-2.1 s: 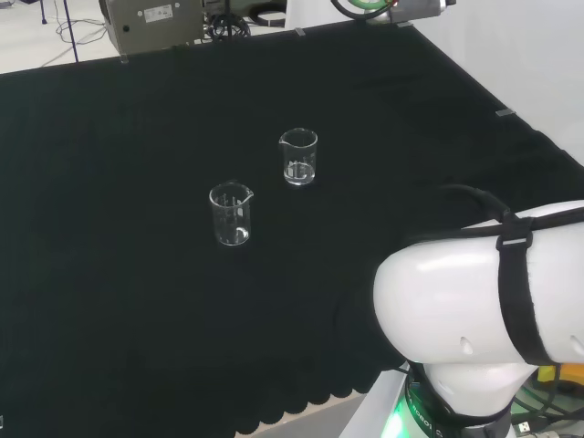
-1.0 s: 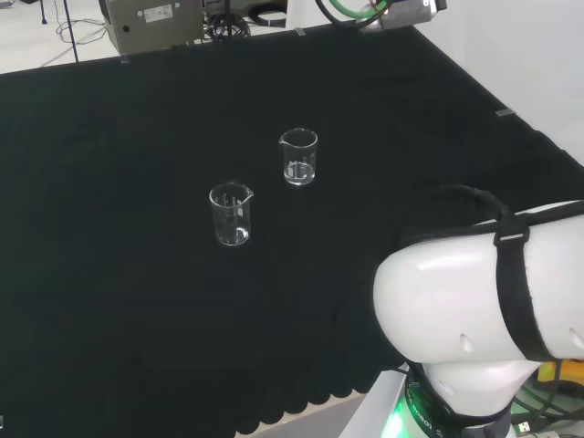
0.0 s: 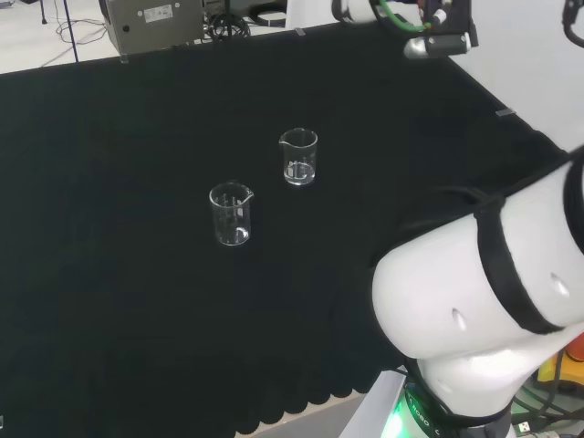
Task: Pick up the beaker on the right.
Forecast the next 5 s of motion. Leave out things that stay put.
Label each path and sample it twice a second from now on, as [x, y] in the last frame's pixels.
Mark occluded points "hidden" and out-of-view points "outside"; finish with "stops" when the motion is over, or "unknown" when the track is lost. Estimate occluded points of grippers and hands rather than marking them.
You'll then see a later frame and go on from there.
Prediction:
robot's hand: outside [364, 37] [374, 63] [360, 66] [359, 97] [345, 103] [346, 112] [339, 116] [327, 124] [320, 131] [314, 133]

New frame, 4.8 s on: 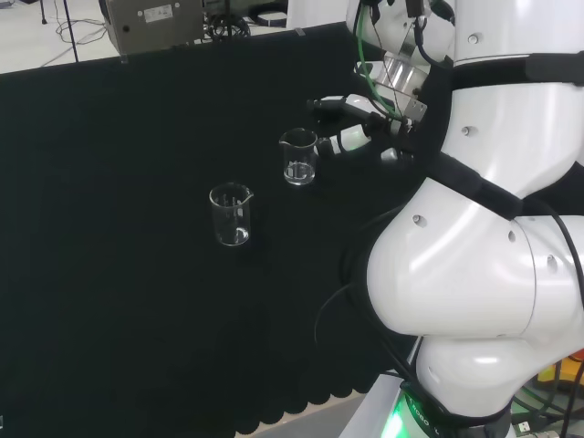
glass beaker with liquid: [298, 157] [298, 157] [298, 157] [298, 157] [298, 157] [298, 157] [298, 157] [298, 157] [298, 156] [296, 158] [299, 144]
robot's hand: [316, 132] [309, 137] [305, 146] [301, 147] [298, 147] [298, 149] [293, 150] [288, 149] [288, 150] [287, 155] [294, 144]

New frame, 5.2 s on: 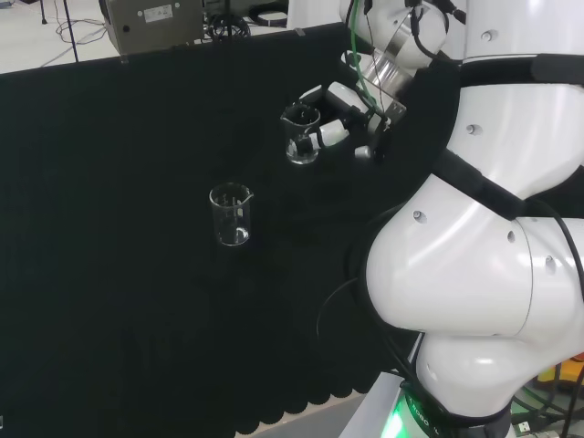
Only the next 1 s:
glass beaker with liquid: [301, 134] [308, 128] [313, 125]
robot's hand: [296, 136] [304, 129] [309, 127]

